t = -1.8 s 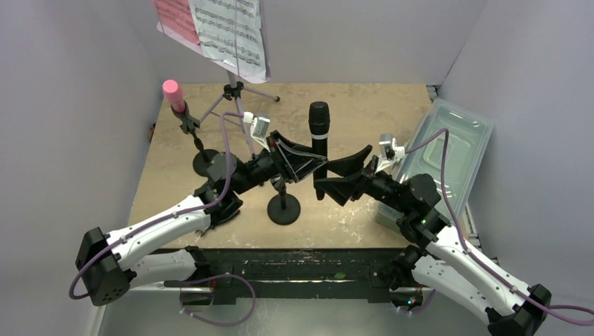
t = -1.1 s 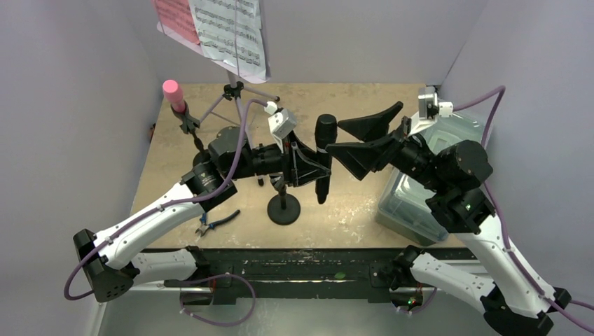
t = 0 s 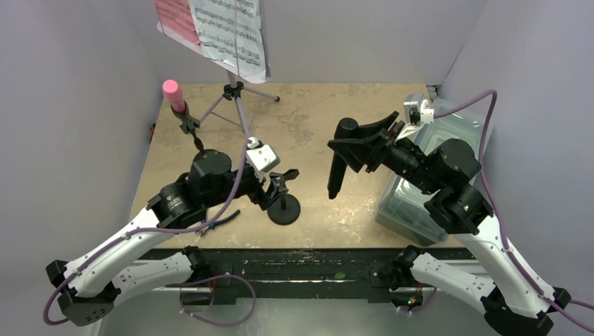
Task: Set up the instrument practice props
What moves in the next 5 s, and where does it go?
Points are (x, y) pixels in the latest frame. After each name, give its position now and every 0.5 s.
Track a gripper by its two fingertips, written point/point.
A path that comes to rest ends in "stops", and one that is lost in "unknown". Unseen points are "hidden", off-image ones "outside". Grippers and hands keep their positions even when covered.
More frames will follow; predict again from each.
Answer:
black microphone: (341, 156) (336, 155) (319, 147) (300, 154) (299, 159) (299, 163) (302, 159) (304, 160) (329, 170) (334, 186) (335, 189)
robot's left gripper: (274, 168)/(288, 188) (274, 171)/(287, 192) (278, 172)/(283, 181) (275, 173)/(281, 182) (279, 174)/(286, 187) (273, 169)/(287, 191) (279, 179)/(279, 179) (270, 170)/(284, 188) (245, 164)/(269, 178) (220, 146)/(250, 153) (211, 148)/(243, 153)
robot's right gripper: (330, 140)/(338, 131) (326, 140)/(334, 130) (305, 134)/(314, 124) (281, 151)/(289, 139) (277, 156)/(283, 144) (279, 157)/(285, 145) (283, 151)/(289, 140) (282, 150)/(288, 139) (313, 146)/(324, 146) (317, 169)/(338, 166) (300, 190)/(320, 178)

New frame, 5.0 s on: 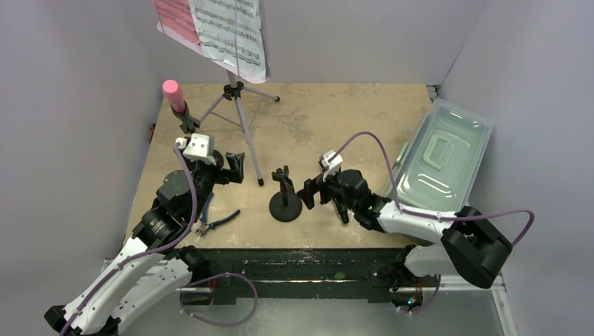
black microphone: (335, 189) (335, 189) (335, 189) (335, 189) (335, 189) (335, 189) (335, 189) (335, 189) (335, 189) (335, 187) (335, 175)
black round-base microphone stand: (285, 197) (285, 197) (283, 198) (286, 203) stops
robot's left gripper: (211, 147)/(242, 153) (216, 147)/(246, 154) (228, 149)/(257, 158) (270, 169)/(284, 195) (285, 180)/(290, 208) (290, 180)/(292, 197) (287, 181)/(290, 192) stops
robot's right gripper: (298, 192)/(318, 179) (280, 202)/(297, 186) (275, 182)/(280, 178) (277, 201)/(277, 195) (277, 207)/(276, 201) (278, 207)/(277, 201) (286, 212)/(287, 185) (307, 187)/(326, 174) (310, 146)/(334, 144) (320, 169)/(334, 166) (318, 143)/(328, 138)

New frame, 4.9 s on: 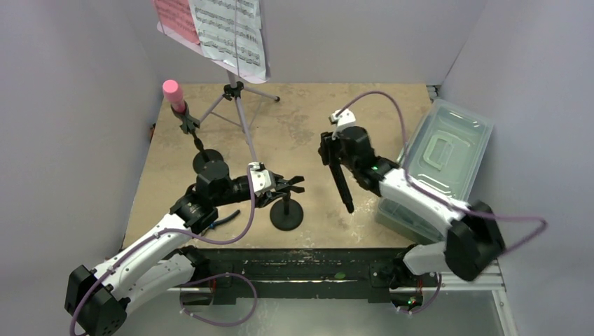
black microphone: (338, 174) (313, 185) (307, 184) (303, 181) (301, 168) (298, 168) (285, 162) (269, 154) (270, 161) stops
black round-base microphone stand: (287, 205) (287, 205) (289, 208) (293, 209) (314, 202) (307, 206) (280, 201) (256, 192) (255, 197) stops
robot's left gripper: (284, 180)/(287, 191) (284, 181)/(287, 192) (285, 184)/(288, 195) (286, 181)/(290, 191) (287, 173)/(291, 181) (287, 172)/(290, 179) (273, 162)/(280, 170) (253, 162)/(261, 167) (239, 154)/(264, 169) (237, 151)/(263, 167) (259, 165)/(277, 177)
robot's right gripper: (320, 150)/(331, 146) (299, 185)/(302, 170) (289, 185)/(292, 171) (281, 175)/(287, 163) (278, 159)/(284, 146) (273, 157)/(280, 145) (308, 165)/(328, 142) (327, 167)/(352, 152) (343, 150)/(373, 137) (365, 139)/(397, 132) (362, 143)/(393, 135)

